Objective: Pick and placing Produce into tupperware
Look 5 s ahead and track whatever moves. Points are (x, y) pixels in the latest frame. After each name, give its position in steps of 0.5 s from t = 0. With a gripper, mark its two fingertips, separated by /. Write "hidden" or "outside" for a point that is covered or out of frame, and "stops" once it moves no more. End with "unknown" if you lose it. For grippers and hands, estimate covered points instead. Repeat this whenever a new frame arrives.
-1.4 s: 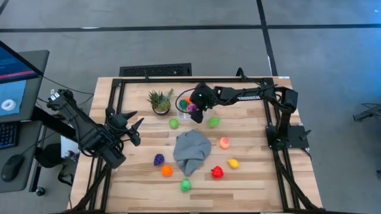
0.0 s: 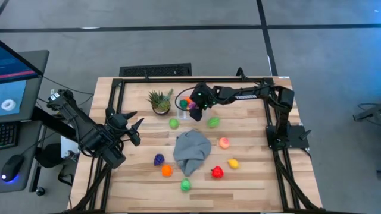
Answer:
light purple toy grapes: (192, 106) (193, 106) (193, 105) (193, 105) hidden hidden (193, 114) stops
robot's right gripper: (190, 112)/(193, 104) (190, 108)/(195, 101) (190, 108)/(195, 101) (189, 110)/(194, 103) (188, 111)/(195, 102) (189, 110)/(195, 101) (203, 110)/(207, 100) (219, 119)/(221, 108) (218, 124)/(218, 112) (215, 128)/(214, 117) (213, 128)/(212, 118)

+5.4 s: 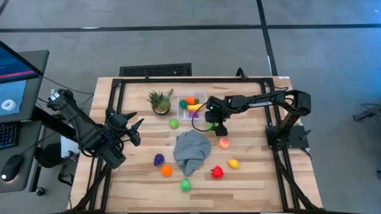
green toy watermelon: (212, 124) (213, 124) (214, 124) (215, 123) (215, 123) (214, 122) (215, 121) (219, 114) (217, 106) (215, 98) (210, 94)
robot's right gripper: (212, 130)/(209, 119) (212, 129)/(210, 118) (213, 130)/(211, 117) (215, 131)/(213, 119) (214, 131)/(213, 120) (215, 130)/(214, 121) (216, 130)/(216, 121) (219, 122)/(219, 113) (221, 107)/(223, 98) (214, 101)/(217, 92) (203, 100)/(207, 92)

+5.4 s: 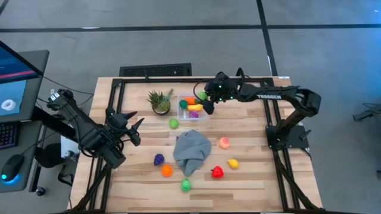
green toy watermelon: (202, 96) (202, 94) (201, 94) (200, 95) (199, 97) (198, 99) (198, 99) (198, 100) (199, 101) (201, 108) (202, 111)

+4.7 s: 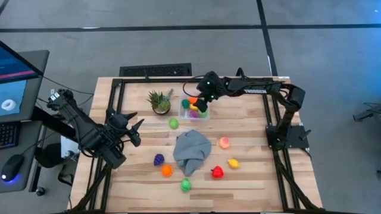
robot's left gripper: (138, 113)/(144, 119) (138, 113)/(144, 119) (138, 119)/(144, 125) (143, 126)/(148, 131) (146, 141)/(149, 147) (149, 151)/(152, 158) (152, 149)/(155, 157) (154, 149)/(158, 157) (160, 153)/(164, 162) stops
robot's right gripper: (193, 105)/(198, 97) (200, 100)/(204, 91) (208, 104)/(210, 92) (222, 110)/(224, 98) (236, 109)/(238, 98) (241, 109)/(243, 99) stops

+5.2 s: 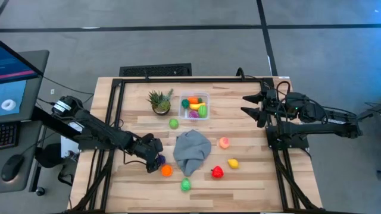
dark blue toy grapes: (160, 160) (160, 160) (160, 160) (160, 160) (160, 160) (160, 160) (160, 160) (161, 159) (166, 152) (167, 131) (169, 116)
robot's left gripper: (160, 151)/(162, 161) (161, 154)/(162, 164) (162, 152)/(163, 162) (161, 151)/(162, 162) (163, 155)/(164, 166) (161, 154)/(163, 162) (161, 154)/(163, 161) (163, 152)/(164, 159) (169, 146)/(171, 154) (169, 123)/(172, 130) (173, 110)/(177, 117)

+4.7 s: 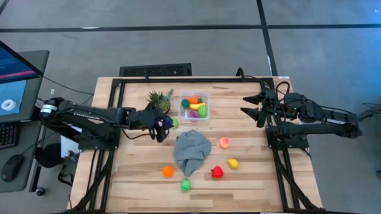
dark blue toy grapes: (167, 122) (171, 112) (178, 110) (184, 107) (185, 103) (185, 99) (189, 102) (192, 107) stops
robot's left gripper: (170, 118)/(173, 125) (174, 106)/(177, 113) (180, 105)/(184, 111) (187, 103)/(191, 109) (186, 98)/(191, 103) (187, 94)/(191, 99) (194, 98)/(199, 103) (192, 103)/(197, 108) stops

